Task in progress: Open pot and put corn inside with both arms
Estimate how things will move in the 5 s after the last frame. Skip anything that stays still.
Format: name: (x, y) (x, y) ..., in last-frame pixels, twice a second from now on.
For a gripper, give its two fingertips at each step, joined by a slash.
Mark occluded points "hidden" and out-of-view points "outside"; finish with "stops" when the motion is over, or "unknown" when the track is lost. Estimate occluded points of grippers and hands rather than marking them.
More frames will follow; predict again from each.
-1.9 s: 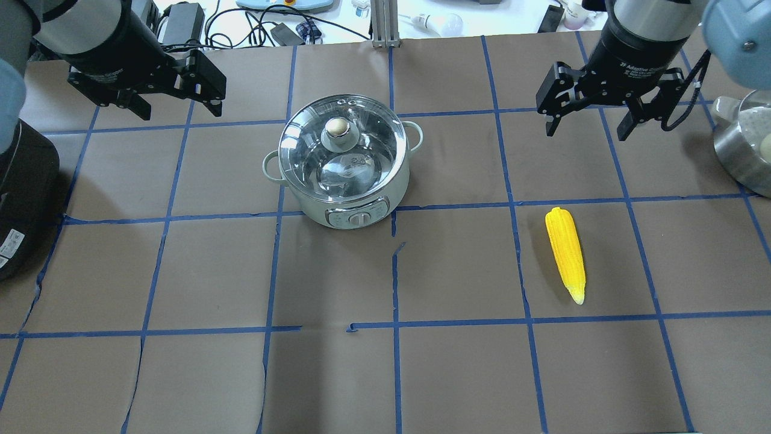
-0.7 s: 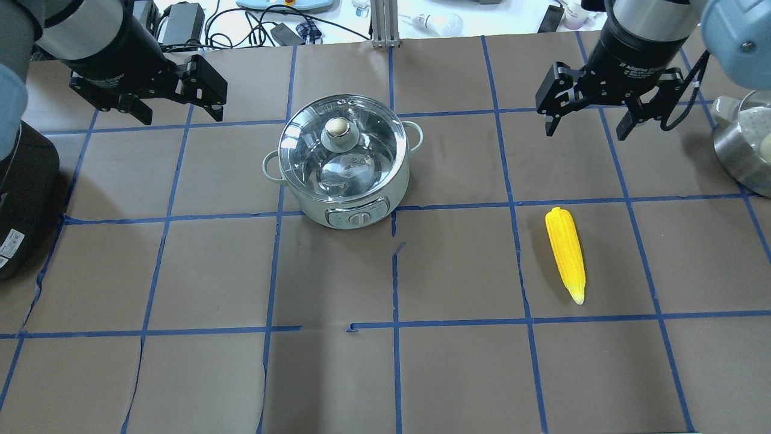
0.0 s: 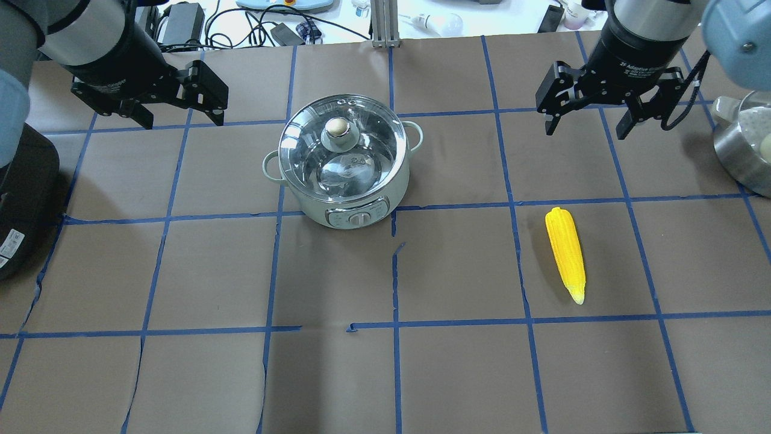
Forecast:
robot's left gripper: (155, 124)/(219, 120) (158, 124)/(222, 120) (158, 122)/(221, 118) (149, 104)/(215, 100) (151, 101)/(216, 97) (152, 102)/(217, 97) (152, 103)/(217, 98) (153, 103)/(218, 98) (197, 77)/(259, 70) (302, 93)/(354, 88) (309, 116)/(358, 112)
robot's right gripper: (550, 131)/(616, 135) (550, 131)/(615, 135) (550, 130)/(615, 135) (550, 130)/(615, 135) (549, 131)/(615, 135) (549, 130)/(614, 134) (549, 129)/(614, 134) (549, 130)/(614, 134) (552, 132)/(616, 136) (554, 144)/(618, 148) (554, 178)/(610, 181)

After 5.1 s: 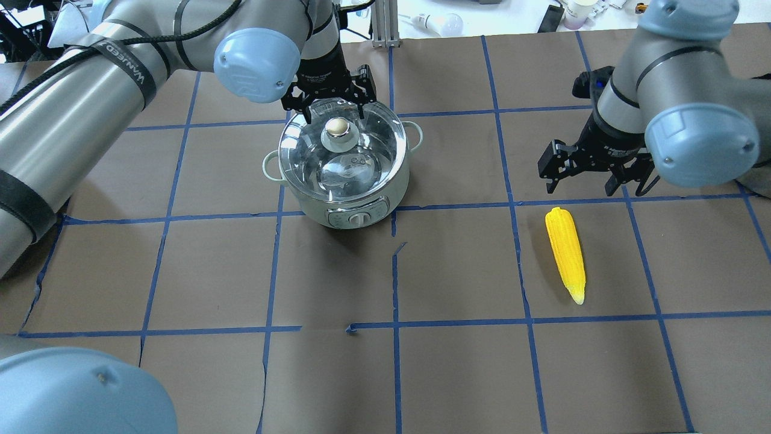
glass pot lid: (342, 148) (337, 140) (331, 132) (326, 123) (217, 126) (143, 161) (148, 182) (164, 202) (166, 206) stops
yellow corn cob: (566, 253) (566, 253) (566, 253) (566, 253) (568, 249) (562, 216) (502, 167) (406, 138) (355, 144) (341, 155) (336, 163)
robot's left gripper: (311, 120)/(359, 115) (316, 134)/(359, 130) (326, 136)/(351, 133) (311, 113)/(337, 111) (195, 107)/(222, 105) (124, 149)/(148, 147) (132, 179)/(154, 176) (147, 195)/(169, 193) (147, 198)/(169, 196) (142, 193)/(172, 190) (137, 171)/(182, 166)
robot's right gripper: (552, 188)/(606, 190) (547, 225)/(596, 225) (546, 240)/(592, 237) (547, 250)/(590, 248) (555, 243)/(579, 242) (551, 209)/(572, 207) (483, 143)/(506, 143) (397, 118)/(416, 118) (350, 128)/(368, 129) (335, 142)/(352, 143) (330, 156)/(351, 155)

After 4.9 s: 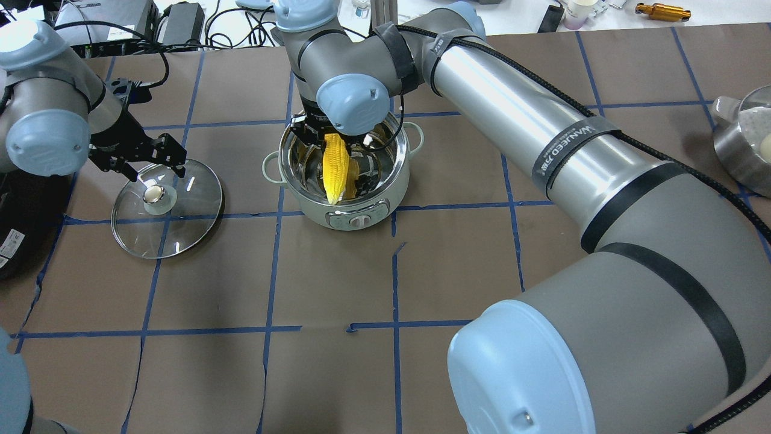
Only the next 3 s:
robot's left gripper: (138, 179)/(182, 174) (123, 146)/(175, 140) (116, 125)/(178, 116) (148, 128)/(217, 123) (178, 109)/(243, 109) (168, 110)/(234, 108) (171, 112)/(236, 110)
robot's right gripper: (330, 153)/(349, 152) (325, 154)/(355, 152) (320, 135)/(366, 134) (399, 106)/(450, 105) (513, 125)/(571, 125) (542, 141)/(605, 144) (533, 146)/(598, 147)

